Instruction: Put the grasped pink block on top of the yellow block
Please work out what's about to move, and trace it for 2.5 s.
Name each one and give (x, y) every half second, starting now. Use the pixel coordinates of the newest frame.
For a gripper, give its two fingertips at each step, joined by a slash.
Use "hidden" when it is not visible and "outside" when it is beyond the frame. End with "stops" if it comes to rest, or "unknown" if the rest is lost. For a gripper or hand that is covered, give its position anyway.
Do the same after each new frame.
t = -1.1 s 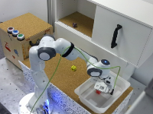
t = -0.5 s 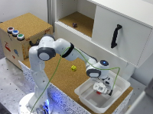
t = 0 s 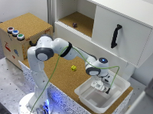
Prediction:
pink block: hidden (99, 75) (91, 66) (82, 64) (78, 65) (75, 64)
gripper: (104, 87)/(101, 85) (101, 74)/(98, 72) (93, 67)/(90, 65) (84, 65)/(82, 63) (80, 66)/(78, 64) (77, 64)/(75, 63)

